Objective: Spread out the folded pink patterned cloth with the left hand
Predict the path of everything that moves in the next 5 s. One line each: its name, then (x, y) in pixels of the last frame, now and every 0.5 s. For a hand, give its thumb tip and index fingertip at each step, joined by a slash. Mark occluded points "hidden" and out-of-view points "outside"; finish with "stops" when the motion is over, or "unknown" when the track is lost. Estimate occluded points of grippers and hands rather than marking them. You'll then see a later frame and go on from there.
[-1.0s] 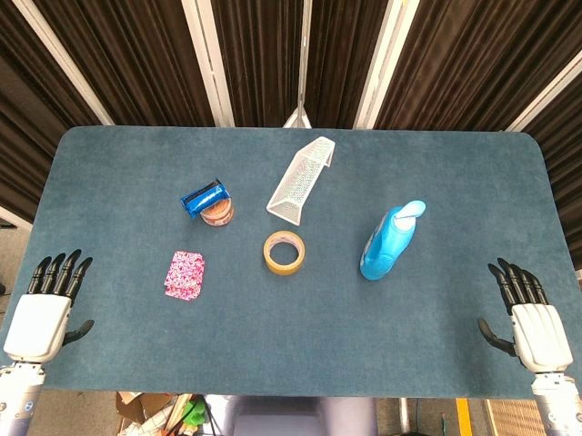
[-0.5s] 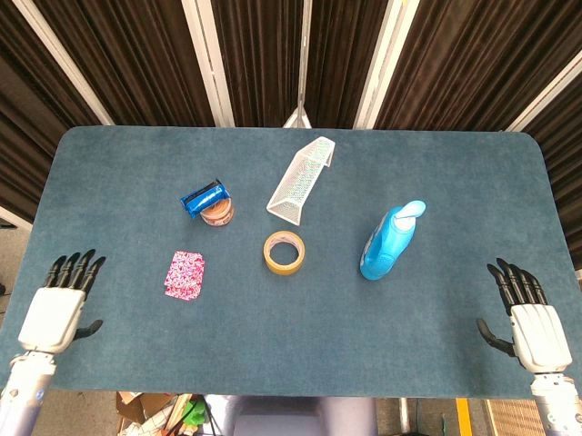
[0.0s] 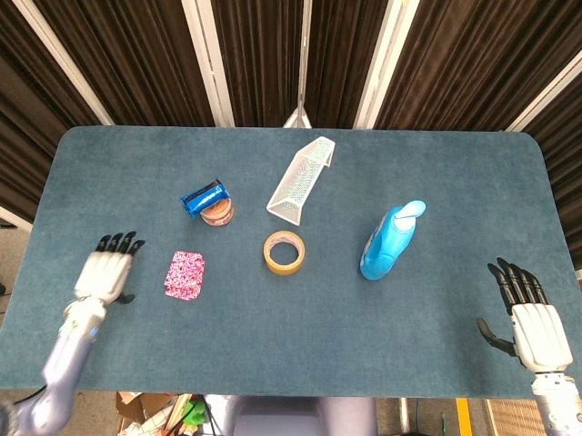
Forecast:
pink patterned piece: (185, 275) (185, 275) (185, 275) (187, 276) (206, 276) (226, 287) stops
left robot hand: (135, 296)/(145, 242) (166, 293)/(183, 241) (174, 296)/(191, 243) (179, 297)/(194, 250) (195, 300)/(216, 253) (217, 309)/(238, 265) (209, 306)/(230, 255) (187, 300)/(205, 248) (180, 300)/(196, 250) (182, 298)/(198, 251) (185, 299)/(201, 252)

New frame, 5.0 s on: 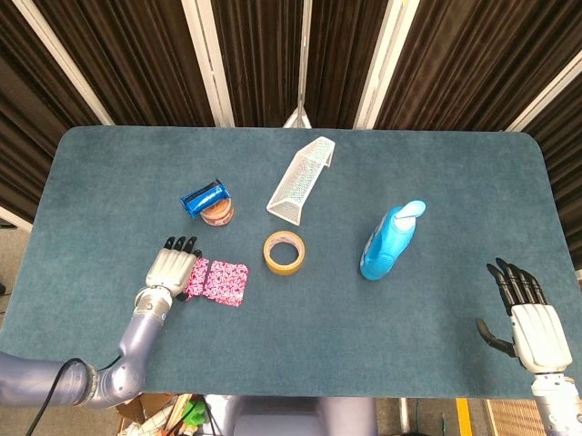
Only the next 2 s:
pink patterned piece: (191, 277) (206, 295) (242, 302) (266, 302) (269, 298)
left robot hand: (185, 299)/(201, 252) (199, 317)/(220, 271) (229, 322)/(255, 280) (254, 320)/(280, 280) (245, 316)/(271, 267)

